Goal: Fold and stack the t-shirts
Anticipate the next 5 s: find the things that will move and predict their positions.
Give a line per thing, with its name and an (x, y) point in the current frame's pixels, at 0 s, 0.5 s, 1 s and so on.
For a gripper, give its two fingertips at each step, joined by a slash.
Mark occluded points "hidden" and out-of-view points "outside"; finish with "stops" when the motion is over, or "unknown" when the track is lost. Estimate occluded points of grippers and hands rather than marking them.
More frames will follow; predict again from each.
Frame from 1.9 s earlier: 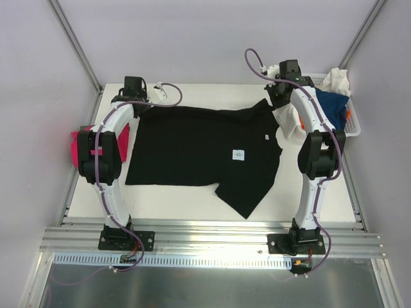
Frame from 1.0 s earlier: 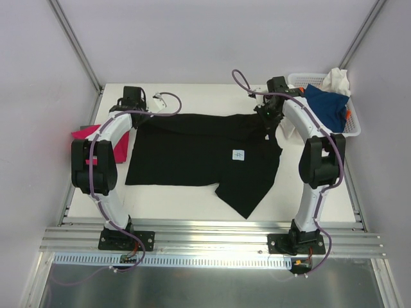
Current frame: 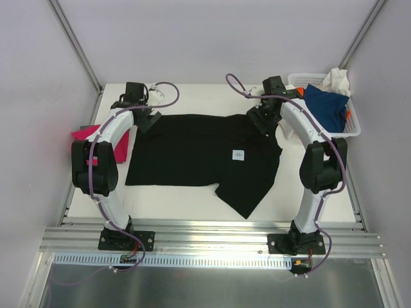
robot's left gripper: (128, 111)/(144, 126) (134, 107)/(153, 121) (137, 109)/(156, 123) (137, 109)/(156, 123) (137, 110)/(156, 123) (139, 111)/(158, 124) (140, 111)/(159, 124) (140, 110)/(159, 123) (142, 111)/(161, 123) (141, 112)/(160, 124) (154, 124)/(169, 135)
robot's right gripper: (260, 132)/(272, 123) (231, 147)/(238, 141) (239, 149)/(244, 144) (240, 139)/(245, 133) (244, 136)/(244, 136) (241, 135)/(245, 132) (238, 137)/(242, 133) (241, 133)/(241, 133) (233, 131)/(233, 131) (231, 158)/(239, 145) (244, 128)/(255, 121)

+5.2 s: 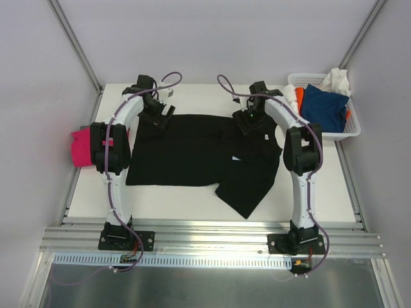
black t-shirt: (209, 156) (218, 156) (221, 156) (222, 156) (223, 156) (230, 155) (234, 155) (229, 154) (220, 153) stops
robot's left gripper: (151, 121)/(167, 129) (146, 126)/(162, 130) (144, 118)/(160, 121) (164, 123)/(178, 123) (156, 130)/(172, 129) (150, 128)/(167, 128) (158, 116)/(174, 116) (174, 128)/(188, 128) (162, 127)/(177, 124) (161, 126)/(176, 125) (158, 126)/(173, 124)
robot's right gripper: (240, 138)/(251, 132) (252, 143)/(263, 140) (256, 144)/(267, 141) (254, 145)/(266, 141) (258, 146)/(270, 142) (269, 143)/(282, 138) (265, 144)/(278, 138) (264, 141)/(277, 136) (261, 135)/(274, 130) (241, 158)/(252, 155) (257, 160)/(269, 158)

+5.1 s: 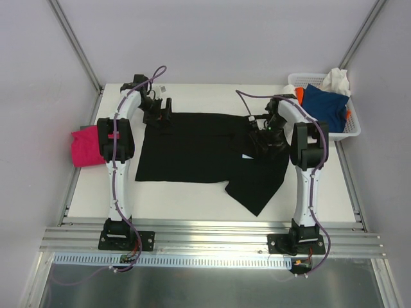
robot's left gripper: (158, 126)/(173, 124) (157, 126)/(173, 124) (157, 126)/(173, 124) (157, 126)/(173, 124) (157, 126)/(173, 124) (157, 126)/(173, 124) (157, 126)/(173, 124) (157, 126)/(173, 124) (146, 106)/(165, 109) (132, 117)/(153, 123) (131, 119)/(152, 125)
robot's right gripper: (260, 161)/(272, 159) (262, 160)/(270, 158) (263, 164)/(266, 163) (270, 163)/(270, 163) (261, 164)/(268, 160) (265, 163)/(265, 163) (270, 161)/(270, 161) (269, 169)/(282, 160) (264, 171)/(273, 159) (259, 209)/(260, 201) (254, 221)/(253, 215)

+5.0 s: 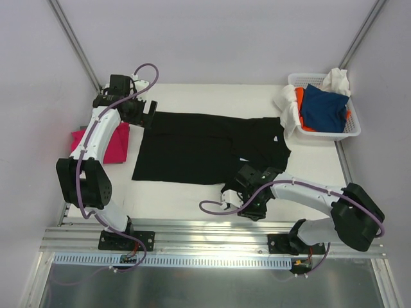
black t-shirt: (215, 155) (214, 155) (214, 153) (213, 151) (213, 151) (213, 151) (213, 151) (213, 148) (215, 142) (216, 139) (218, 137)
robot's left gripper: (131, 119)/(152, 126) (129, 119)/(150, 125) (129, 139)/(148, 148) (129, 152)/(143, 168) (130, 167)/(145, 178) (130, 178)/(144, 183) (133, 179)/(140, 180) (132, 172)/(133, 172) (130, 144)/(130, 144) (141, 120)/(141, 120) (150, 118)/(151, 119)
robot's right gripper: (254, 221)/(253, 215) (249, 218)/(248, 216) (254, 202)/(254, 202) (257, 190)/(257, 190) (259, 186)/(259, 186) (259, 183)/(259, 183) (259, 182)/(259, 182) (268, 171)/(268, 171) (276, 155)/(276, 155) (275, 131)/(275, 131) (274, 118)/(274, 118)

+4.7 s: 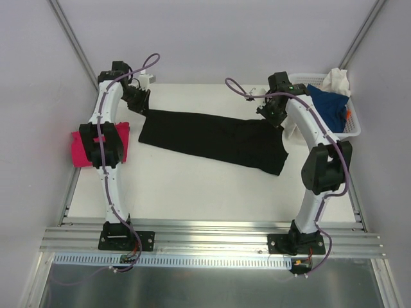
black t-shirt: (217, 138) (218, 136) (218, 135) (218, 135) (216, 135) (212, 135) (207, 137) (202, 139) (201, 139) (205, 142) (212, 147)
robot's left gripper: (149, 116)/(149, 116) (150, 120)/(150, 120) (139, 120)/(152, 122) (144, 113)/(156, 114) (166, 126)/(173, 127) (165, 139)/(173, 139) (173, 166)/(181, 166) (180, 155)/(189, 159) (174, 149)/(182, 152) (180, 158)/(188, 161) (201, 174)/(209, 178)
robot's right gripper: (273, 126)/(273, 126) (273, 119)/(273, 119) (273, 122)/(273, 122) (268, 118)/(284, 106) (249, 137)/(254, 137) (248, 140)/(256, 144) (238, 116)/(245, 123) (233, 113)/(241, 121) (233, 113)/(241, 121) (230, 115)/(236, 124) (228, 110)/(234, 119)

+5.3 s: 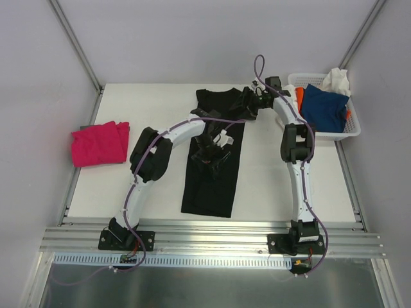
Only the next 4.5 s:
black t-shirt: (216, 151) (216, 150) (216, 150) (216, 150) (216, 150) (216, 149) (218, 140) (221, 127) (220, 122) (219, 121)
robot's left gripper: (202, 170)/(215, 177) (189, 145)/(201, 157) (173, 192)/(181, 191) (178, 195)/(187, 192) (181, 199)/(189, 196) (183, 201)/(184, 201) (189, 183)/(190, 182) (201, 142)/(201, 142) (196, 125)/(197, 125) (184, 124)/(198, 125)
robot's right gripper: (230, 110)/(237, 118) (242, 136)/(253, 142) (238, 204)/(248, 211) (225, 199)/(234, 205) (223, 204)/(230, 208) (223, 210)/(223, 210) (238, 183)/(238, 183) (243, 152)/(244, 152) (239, 134)/(239, 134) (236, 128)/(249, 130)

